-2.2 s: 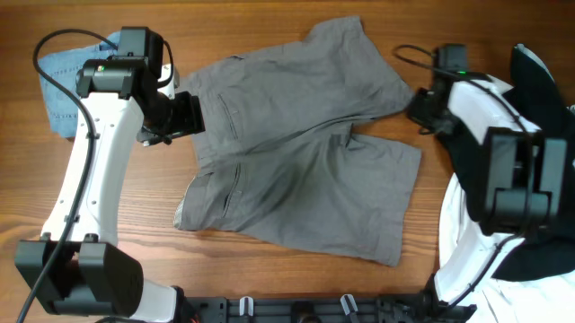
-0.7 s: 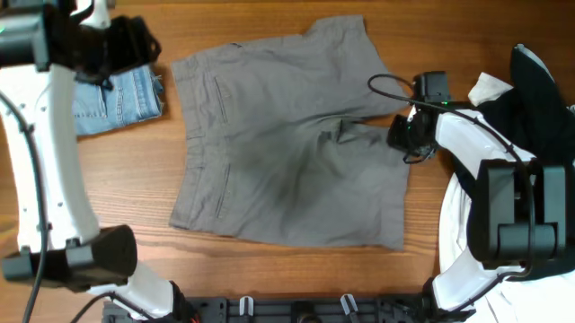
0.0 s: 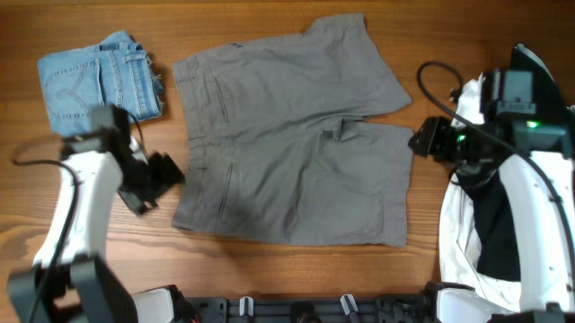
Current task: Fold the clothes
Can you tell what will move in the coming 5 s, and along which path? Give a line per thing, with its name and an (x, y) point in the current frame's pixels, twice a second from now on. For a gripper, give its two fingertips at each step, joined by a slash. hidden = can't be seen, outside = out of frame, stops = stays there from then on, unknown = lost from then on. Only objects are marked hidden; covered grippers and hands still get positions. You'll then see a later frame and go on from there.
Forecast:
grey shorts: (293, 140) (294, 140) (294, 140) (293, 135) (287, 120) (285, 116) (277, 115) (279, 113) (280, 111) (280, 124) (279, 145)
robot's left gripper: (159, 204)/(183, 183) (187, 215)/(188, 215) (191, 209)/(191, 209) (191, 208)/(192, 208) (144, 192)/(144, 192) (134, 130)/(134, 130) (126, 110)/(150, 83) (158, 141)/(180, 129) (173, 135)/(173, 135) (182, 144)/(196, 138) (150, 173)/(164, 165)
robot's right gripper: (409, 146)/(432, 156) (400, 178)/(426, 194) (392, 213)/(413, 233) (389, 234)/(390, 235) (420, 167)/(421, 167) (404, 78)/(404, 79) (381, 50)/(402, 66) (377, 117)/(402, 123) (405, 123)/(405, 123) (371, 115)/(384, 116) (373, 173)/(381, 176)

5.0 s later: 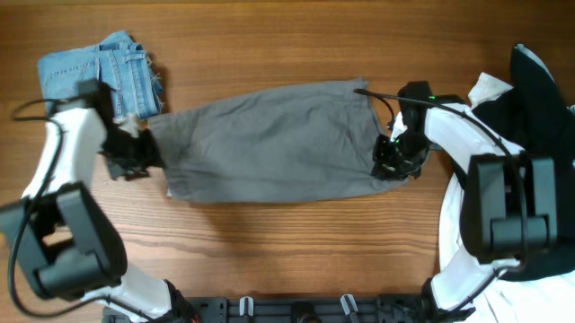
grey shorts: (279, 145) (287, 147) (296, 148) (293, 151) (274, 155) (254, 160) (246, 161) stops
robot's left gripper: (150, 173)/(164, 165) (194, 106)/(194, 106) (138, 132)/(162, 115) (174, 163)/(200, 149) (225, 172)/(226, 172) (201, 108)/(202, 108) (253, 144)/(296, 147) (208, 143)/(208, 143) (187, 186)/(228, 167) (215, 209)/(239, 177) (229, 175)/(232, 171)
robot's right gripper: (373, 173)/(381, 176) (343, 104)/(353, 104) (376, 115)/(389, 119) (342, 157)/(351, 159) (346, 165)/(352, 167) (349, 132)/(360, 133) (348, 132)/(361, 132) (293, 154)/(294, 154) (286, 169)/(291, 171) stops

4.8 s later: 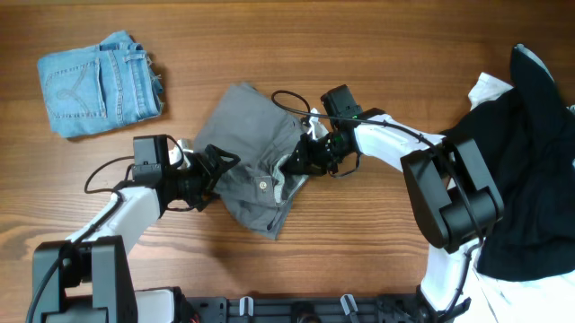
grey shorts: (252, 157) (233, 170) (223, 158) (199, 136) (171, 63) (166, 22) (187, 26) (183, 29) (156, 35) (129, 59) (112, 76)
robot's left gripper: (220, 190)/(238, 162) (198, 190)/(200, 188) (183, 180)/(210, 159) (181, 129)/(182, 129) outside outside outside outside (150, 8)/(150, 8) (104, 41)/(105, 40) (18, 127)/(39, 91)
robot's right gripper: (285, 169)/(291, 171) (281, 158)/(287, 158) (264, 172)/(269, 174) (265, 154)/(269, 154) (273, 153)/(278, 153) (277, 160)/(282, 160) (281, 164)/(286, 165) (284, 164)/(290, 165) stops

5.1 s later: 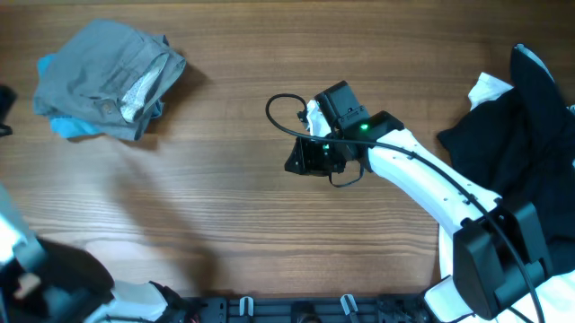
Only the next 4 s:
grey shorts: (110, 79) (128, 81) (112, 81) stops
robot's left gripper: (1, 97)/(7, 86) (122, 112)/(132, 105) (66, 116)/(125, 100) (38, 161)/(112, 146) (38, 162)/(112, 146) (38, 162)/(112, 146) (52, 118)/(127, 117) (157, 165)/(205, 175) (165, 168)/(211, 179)
robot's right gripper: (286, 168)/(293, 168) (301, 178)/(310, 177) (347, 149)/(396, 123) (344, 136)/(395, 99) (360, 185)/(404, 159) (355, 193)/(396, 168) stops

